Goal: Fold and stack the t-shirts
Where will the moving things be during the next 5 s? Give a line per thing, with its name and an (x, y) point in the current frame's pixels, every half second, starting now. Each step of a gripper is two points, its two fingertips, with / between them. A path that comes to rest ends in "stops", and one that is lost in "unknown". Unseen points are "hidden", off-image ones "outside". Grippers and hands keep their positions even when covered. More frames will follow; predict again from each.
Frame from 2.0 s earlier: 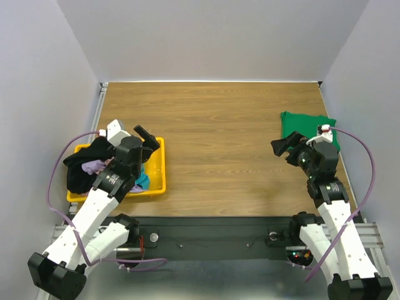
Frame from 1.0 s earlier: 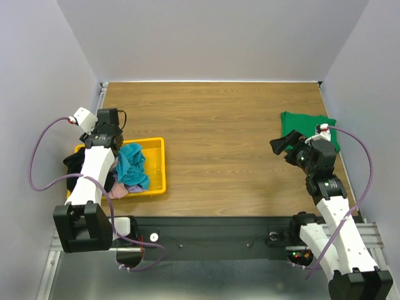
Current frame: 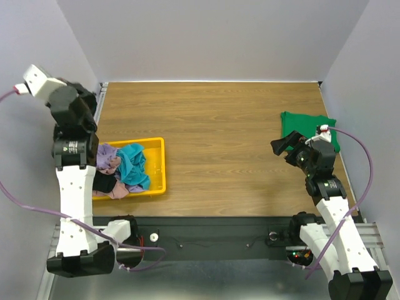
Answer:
black t-shirt: (84, 144) (107, 94) (204, 88) (222, 124) (216, 144) (216, 144) (216, 143) (219, 111) (225, 142) (228, 143) (234, 139)
robot's left gripper: (77, 83)/(77, 83) (104, 5)/(104, 5) (204, 20)/(204, 20) (196, 71)/(196, 71) (175, 115)/(175, 115) (174, 119)/(174, 119) (172, 116)/(172, 116) (144, 97)/(144, 97) (115, 115)/(115, 115) (166, 95)/(183, 88) (163, 105)/(181, 97)
robot's right gripper: (270, 142)/(286, 150) (270, 142)/(286, 150) (272, 141)/(287, 150) (272, 142)/(288, 150) (263, 151)/(279, 160) (246, 129)/(262, 137) (256, 127)/(256, 127) (298, 91)/(298, 91) (351, 82)/(351, 82) (298, 95)/(300, 96) (274, 105)/(295, 112)

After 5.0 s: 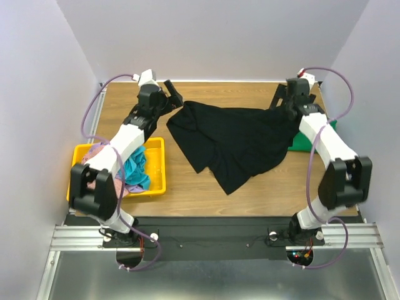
black t-shirt: (234, 139) (234, 139) (234, 139) (236, 133) (235, 130) (236, 131) (236, 131) (236, 132) (232, 130) (243, 123) (261, 142)
robot's left gripper: (163, 105)/(181, 97) (155, 135)/(173, 127) (154, 138)/(172, 130) (161, 141)/(179, 134) (174, 130)/(192, 124) (189, 126)/(205, 124) (188, 125)/(198, 123) (191, 121)/(191, 121) (170, 98)/(170, 98) (136, 87)/(136, 87) (146, 78)/(146, 78)
robot's right gripper: (274, 105)/(295, 112) (215, 178)/(234, 171) (218, 183)/(230, 179) (231, 152)/(231, 152) (274, 113)/(274, 113) (277, 114)/(277, 114) (277, 115)/(277, 115) (276, 117)/(276, 117) (301, 97)/(301, 97) (391, 56)/(391, 56) outside

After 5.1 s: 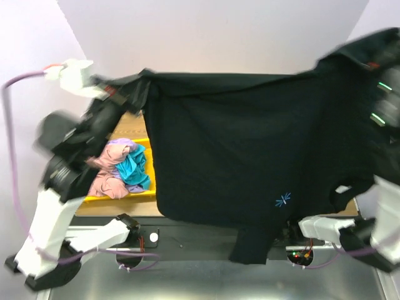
black t-shirt: (266, 147) (230, 166) (227, 157) (225, 151) (225, 149) (245, 100) (259, 119) (269, 139) (245, 149) (235, 149) (236, 149)
robot's left gripper: (155, 70)/(155, 70) (190, 106)/(190, 106) (184, 82)/(184, 82) (182, 87)/(182, 87) (180, 87)/(180, 87) (165, 55)/(165, 55) (156, 86)/(156, 86) (187, 85)/(187, 85) (190, 113)/(190, 113) (188, 88)/(188, 88) (186, 91)/(186, 91)
robot's right gripper: (387, 26)/(387, 26) (293, 79)/(293, 79) (279, 87)/(279, 87) (279, 85)/(279, 85) (290, 78)/(290, 78) (353, 47)/(353, 47) outside (345, 5)/(345, 5) (283, 81)/(283, 81) (281, 85)/(281, 85) (289, 87)/(289, 87)

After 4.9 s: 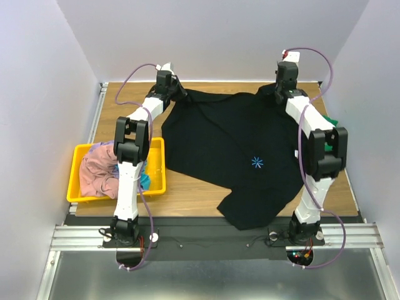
black t-shirt: (236, 149) (236, 151) (236, 154) (241, 131) (266, 116) (273, 124) (257, 136) (236, 136) (244, 115) (261, 106) (250, 118)
robot's left gripper: (186, 92)/(186, 92) (186, 91)/(186, 91) (183, 100)/(183, 100) (177, 69)/(177, 69) (156, 72)/(156, 72) (148, 99)/(148, 99) (175, 115)/(175, 115) (172, 101)/(172, 101) (173, 91)/(173, 91) (137, 68)/(137, 68) (165, 45)/(165, 45)
robot's right gripper: (288, 84)/(288, 84) (282, 113)/(282, 113) (282, 120)/(282, 120) (319, 76)/(319, 76) (383, 39)/(383, 39) outside (321, 14)/(321, 14) (284, 61)/(284, 61) (298, 53)/(298, 53) outside (355, 5)/(355, 5)

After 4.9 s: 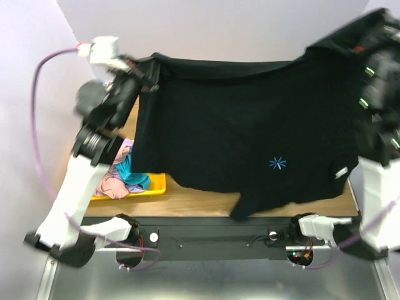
black t-shirt: (259, 125) (213, 91) (228, 56) (225, 102) (224, 123) (225, 127) (224, 132) stops
robot's left gripper: (159, 54)/(159, 54) (163, 21)/(163, 21) (162, 40)/(162, 40) (177, 130)/(177, 130) (180, 149)/(180, 149) (181, 162)/(181, 162) (179, 179)/(186, 177) (179, 175)/(197, 171) (175, 196)/(191, 191) (177, 196)/(188, 194) (182, 197)/(182, 197)
robot's right gripper: (376, 6)/(376, 6) outside (302, 27)/(303, 27) (285, 115)/(285, 115) (282, 155)/(282, 155) (297, 149)/(297, 149) (298, 158)/(298, 158) stops

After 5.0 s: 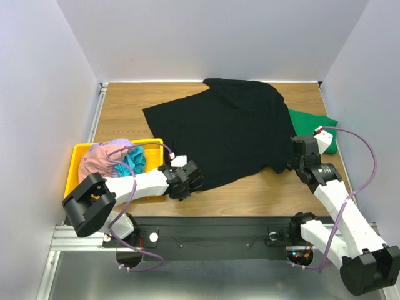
black t-shirt: (223, 134) (224, 134) (223, 134) (222, 131) (222, 127) stops
robot's left gripper: (182, 197)/(182, 197) (181, 197)/(181, 197) (183, 197)/(183, 197) (177, 179)/(177, 179) (172, 166)/(172, 166) (170, 160)/(170, 160) (166, 158)/(173, 155) (171, 154)/(190, 147) (181, 159)/(199, 152) (178, 164)/(196, 157) (176, 163)/(194, 155)
robot's right gripper: (297, 159)/(297, 159) (304, 153)/(304, 153) (300, 154)/(300, 154) (293, 136)/(293, 136) (285, 116)/(285, 116) (279, 109)/(279, 109) (274, 105)/(278, 106) (269, 108)/(288, 111) (292, 127)/(310, 136) (290, 138)/(297, 142) (293, 138)/(297, 140)

